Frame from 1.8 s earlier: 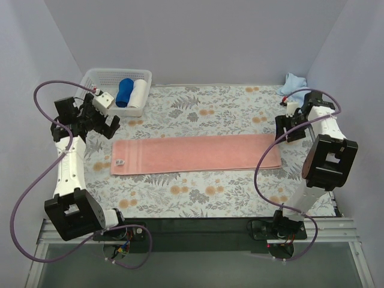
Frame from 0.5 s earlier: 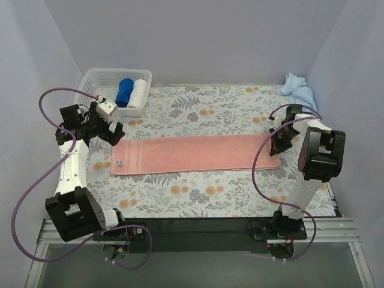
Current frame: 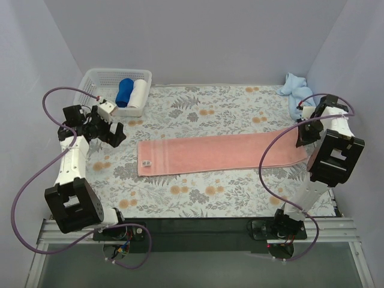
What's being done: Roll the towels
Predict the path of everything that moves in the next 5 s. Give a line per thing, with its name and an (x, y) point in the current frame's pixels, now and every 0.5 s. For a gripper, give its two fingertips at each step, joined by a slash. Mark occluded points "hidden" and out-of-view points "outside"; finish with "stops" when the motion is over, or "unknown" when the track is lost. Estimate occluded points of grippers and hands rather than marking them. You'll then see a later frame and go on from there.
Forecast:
pink towel: (221, 152) (206, 154) (202, 154) (200, 154) (200, 154) (200, 154) (200, 154) (200, 154) (202, 151) (206, 146) (205, 146)
robot's left gripper: (110, 124)/(126, 136) (112, 130)/(128, 137) (110, 131)/(127, 138) (110, 132)/(127, 139) (113, 133)/(129, 142) (137, 138)/(147, 149) (142, 140)/(152, 151) (147, 150)/(155, 159) (154, 157)/(157, 161) (165, 125)/(169, 129) (171, 121)/(178, 126)
robot's right gripper: (297, 146)/(298, 146) (258, 142)/(259, 142) (232, 147)/(233, 147) (225, 151)/(226, 151) (220, 148)/(226, 147) (241, 134)/(242, 134) (221, 137)/(222, 137) (221, 136)/(225, 135) (252, 147)/(253, 147) (247, 171)/(247, 171) (234, 159)/(235, 158)

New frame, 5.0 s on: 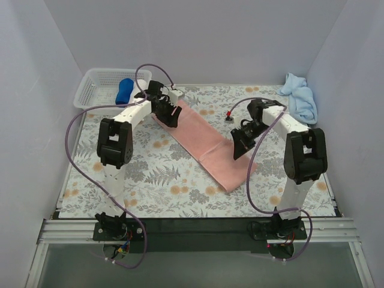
pink towel: (205, 146) (211, 149) (201, 143) (196, 140) (195, 141) (195, 142) (195, 143) (194, 143) (195, 146) (196, 152) (195, 149)
robot's left gripper: (171, 121)/(178, 126) (173, 133)/(179, 137) (177, 121)/(182, 125) (167, 110)/(179, 119) (152, 97)/(165, 116) (149, 115)/(158, 137) (170, 152)/(170, 171) (189, 186)/(185, 199) (188, 188)/(186, 195) (189, 199)/(188, 201) (194, 189)/(193, 191)
robot's right gripper: (234, 159)/(235, 158) (243, 164)/(244, 164) (226, 180)/(227, 179) (210, 167)/(214, 165) (231, 152)/(236, 149) (221, 181)/(224, 180) (213, 193)/(216, 192) (210, 161)/(211, 159) (201, 172)/(202, 171) (204, 179)/(206, 178) (210, 154)/(215, 150)

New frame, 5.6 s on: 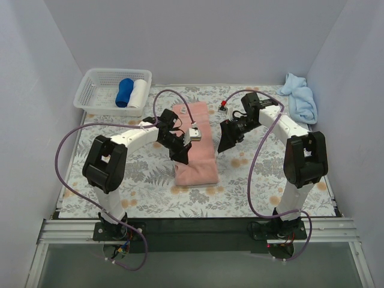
robot's left gripper: (189, 162)/(189, 164) (188, 161)/(188, 162) (176, 148)/(177, 158) (190, 165)/(187, 186) (195, 166)/(192, 183) (195, 176)/(195, 180) (194, 179)/(194, 182) (194, 178)/(194, 180) (194, 178)/(194, 179) (192, 176)/(192, 178) (171, 158)/(172, 165)
robot's right gripper: (218, 151)/(222, 148) (205, 160)/(207, 158) (205, 168)/(207, 167) (205, 169)/(206, 168) (204, 170)/(205, 170) (204, 169)/(207, 168) (220, 158)/(226, 152) (212, 171)/(216, 160) (199, 180)/(201, 169) (199, 180)/(200, 178) (199, 180)/(199, 180)

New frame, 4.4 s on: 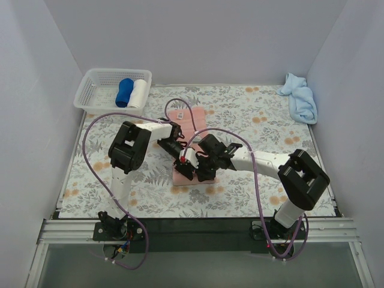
pink towel: (191, 148) (191, 148) (191, 149) (191, 151) (190, 151) (191, 151) (191, 151) (190, 154) (188, 158) (187, 161) (184, 163)
robot's left gripper: (193, 177)/(192, 179) (173, 160)/(174, 166) (177, 166)/(175, 185) (188, 173)/(183, 190) (188, 177)/(187, 182) (191, 179)/(190, 185) (190, 176)/(189, 181) (190, 183)/(189, 185) (188, 186)/(187, 187) (184, 182)/(184, 185) (162, 149)/(164, 159)
robot's right gripper: (200, 179)/(200, 178) (199, 181)/(199, 180) (196, 181)/(196, 181) (195, 182)/(195, 182) (196, 181)/(196, 182) (205, 169)/(209, 169) (221, 153)/(226, 147) (208, 173)/(211, 161) (196, 190)/(196, 175) (194, 187)/(194, 184) (191, 188)/(191, 186)

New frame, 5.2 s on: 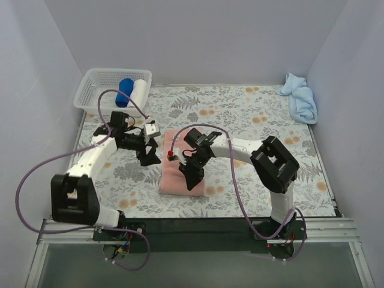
robot's left gripper: (158, 146)/(162, 162) (169, 171)/(165, 193) (181, 180)/(176, 195) (178, 185)/(177, 190) (180, 186)/(178, 191) (181, 183)/(180, 186) (181, 181)/(181, 182) (181, 179)/(180, 181) (169, 155)/(170, 166) (155, 150)/(157, 171) (173, 168)/(168, 191)
robot's right gripper: (189, 189)/(189, 186) (186, 190)/(187, 189) (187, 189)/(187, 188) (188, 183)/(192, 184) (199, 166)/(206, 163) (213, 158)/(218, 150) (194, 179)/(196, 163) (187, 182)/(187, 179) (186, 181)/(186, 179) (185, 180)/(185, 180) (183, 181)/(183, 181)

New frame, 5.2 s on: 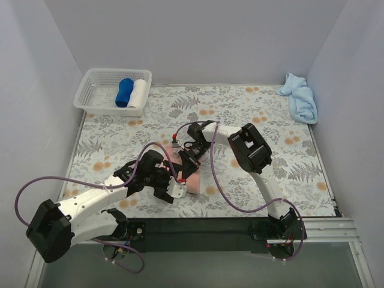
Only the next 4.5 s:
pink towel: (181, 170) (180, 169) (182, 170) (185, 172) (184, 170) (184, 171) (183, 172) (183, 175) (182, 178) (182, 181)
robot's left gripper: (179, 170)/(174, 191) (180, 178)/(178, 184) (183, 181)/(182, 186) (186, 178)/(186, 181) (186, 175)/(186, 177) (186, 174)/(185, 176) (175, 159)/(175, 169) (155, 142)/(159, 162) (168, 167)/(165, 192) (177, 171)/(173, 192)
robot's right gripper: (183, 181)/(183, 181) (184, 180)/(185, 180) (203, 156)/(210, 151) (218, 165)/(224, 152) (197, 179)/(198, 161) (192, 177)/(192, 175) (189, 179)/(190, 176) (187, 184)/(188, 181) stops

